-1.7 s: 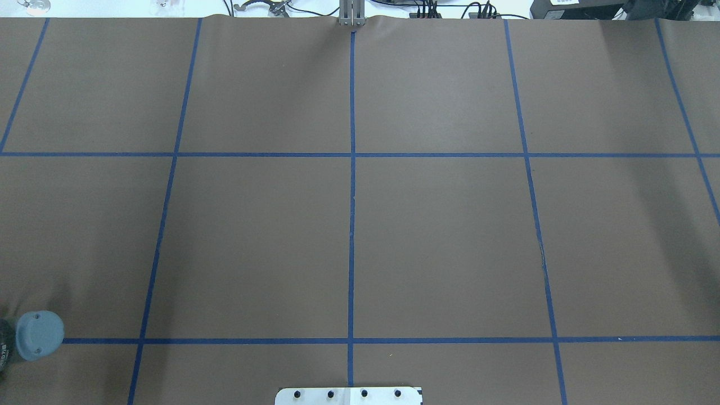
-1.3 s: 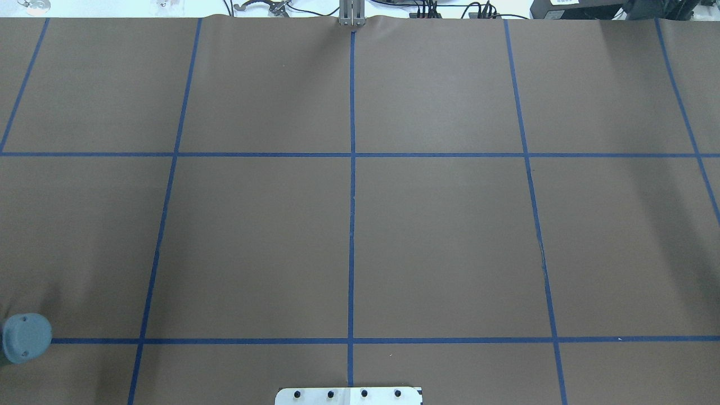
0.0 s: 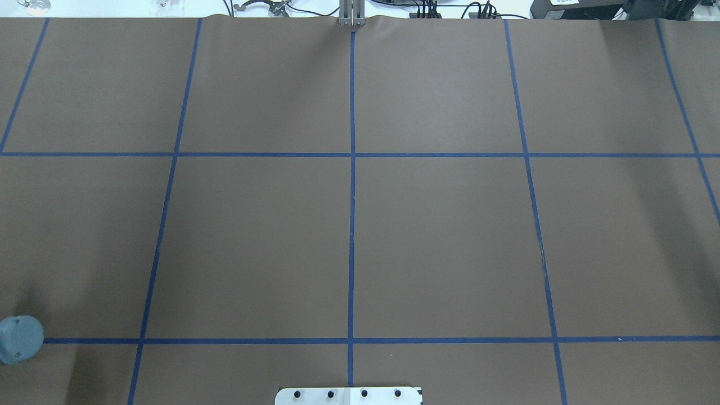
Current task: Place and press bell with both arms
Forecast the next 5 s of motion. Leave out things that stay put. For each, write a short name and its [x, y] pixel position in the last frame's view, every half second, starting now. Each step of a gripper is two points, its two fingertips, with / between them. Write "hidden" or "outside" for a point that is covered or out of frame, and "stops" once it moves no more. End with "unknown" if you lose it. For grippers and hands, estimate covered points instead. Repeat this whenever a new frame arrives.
light blue call bell: hidden hidden hidden hidden hidden hidden hidden hidden hidden [291, 107] [345, 135]
robot's left gripper: outside outside outside outside outside outside outside [56, 93]/[94, 85] [207, 77]/[238, 75] [284, 97]/[312, 100] [339, 119]/[366, 124]

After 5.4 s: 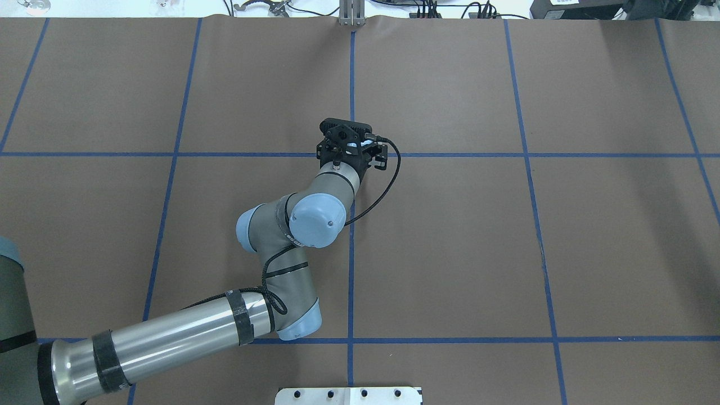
light blue call bell: [362, 152] hidden hidden hidden [363, 180] stops
robot's left gripper: [350, 134]/[376, 139] [352, 149]/[377, 154] [353, 152]/[378, 158] [351, 155]/[389, 163] [361, 127]/[400, 137] [308, 63]/[348, 73] [211, 41]/[251, 52] [140, 55]/[180, 68] [108, 73]/[148, 87] [63, 78]/[107, 98] [22, 71]/[68, 94]
robot's right gripper: outside outside outside outside outside outside [617, 68]/[656, 70] [487, 103]/[489, 104] [392, 140]/[392, 140] [371, 149]/[371, 149] [365, 156]/[365, 156]

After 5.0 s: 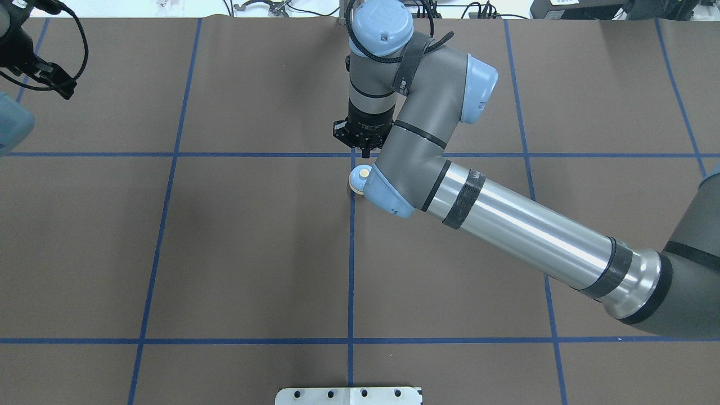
robot's left gripper: [22, 71]/[68, 94] [19, 71]/[64, 93] [18, 70]/[64, 93] [18, 70]/[64, 93] [18, 70]/[64, 93] [18, 70]/[64, 93] [15, 67]/[61, 90] outside/[36, 99] outside outside outside
robot's right gripper: [365, 156]/[365, 156] [363, 164]/[363, 164] [365, 169]/[365, 169] [367, 171]/[367, 171] [367, 173]/[367, 173] [366, 173]/[366, 173] [368, 149]/[368, 149] [445, 135]/[477, 138] [605, 132]/[650, 127] outside outside

